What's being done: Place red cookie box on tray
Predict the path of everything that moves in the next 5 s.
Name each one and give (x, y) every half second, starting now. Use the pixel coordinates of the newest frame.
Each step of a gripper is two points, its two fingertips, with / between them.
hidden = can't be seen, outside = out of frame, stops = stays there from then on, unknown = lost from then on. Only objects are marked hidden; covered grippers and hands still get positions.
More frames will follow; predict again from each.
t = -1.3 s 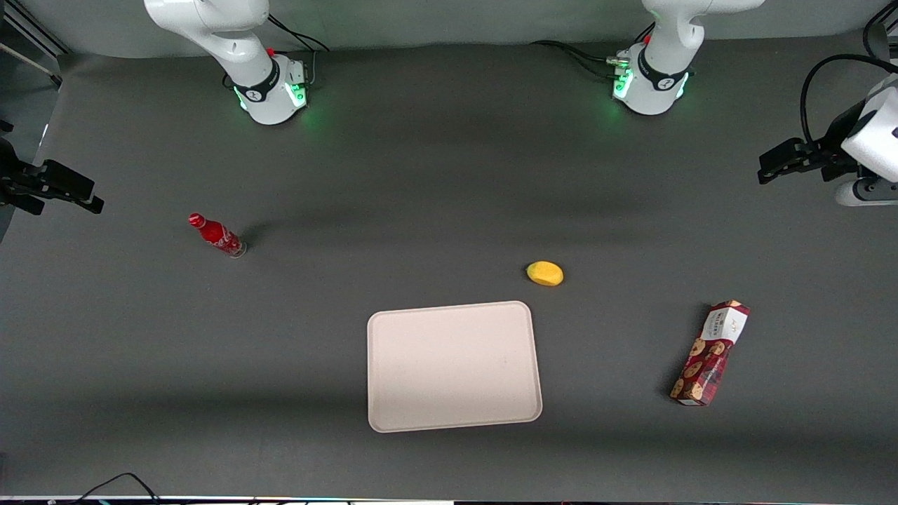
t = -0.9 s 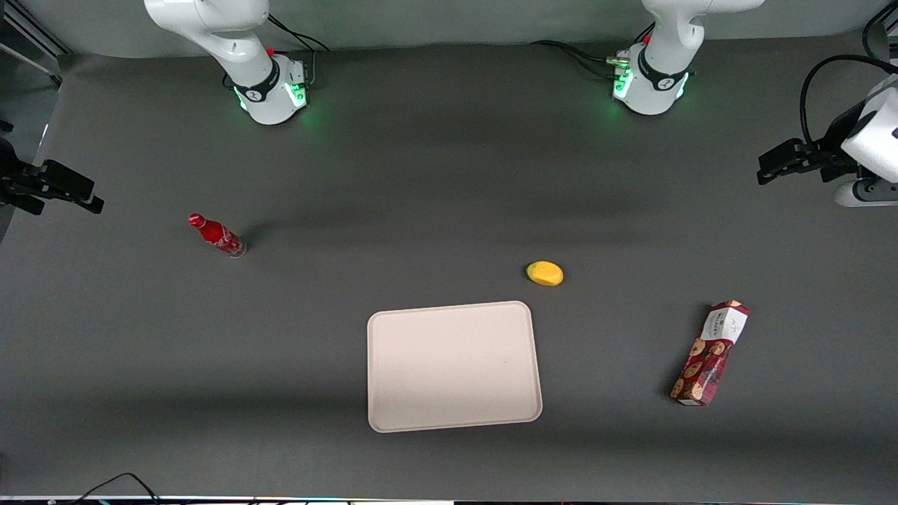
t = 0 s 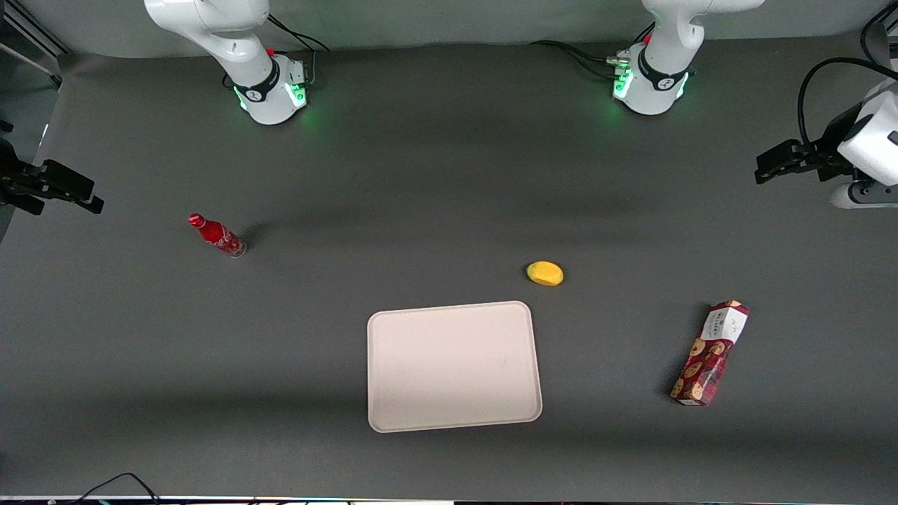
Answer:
red cookie box: (709, 353) (709, 353) (709, 353) (709, 353) (709, 353) (712, 355) (743, 337) (706, 296) (606, 294) (555, 324) (539, 352)
gripper: (757, 179)/(816, 177) (793, 205)/(855, 202) (755, 295)/(808, 303) (708, 339)/(751, 352) (694, 351)/(734, 364) (704, 356)/(713, 359) (726, 347)/(732, 348) (711, 292)/(718, 292) (595, 288)/(602, 287) (537, 342)/(542, 341) (533, 358)/(539, 357)

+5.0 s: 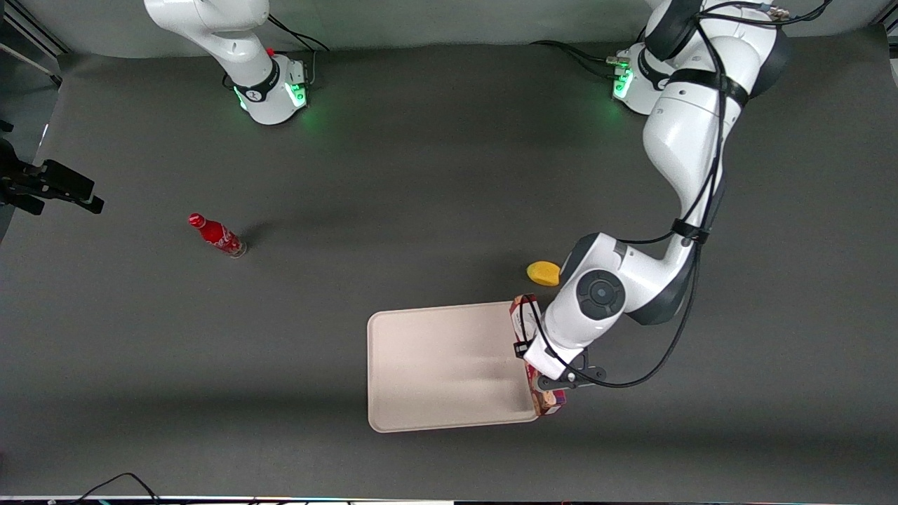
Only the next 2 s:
gripper: (532, 357)/(537, 357) (516, 355)/(528, 354) (519, 355)/(559, 351) (599, 343)/(646, 328) (737, 274)/(794, 268)

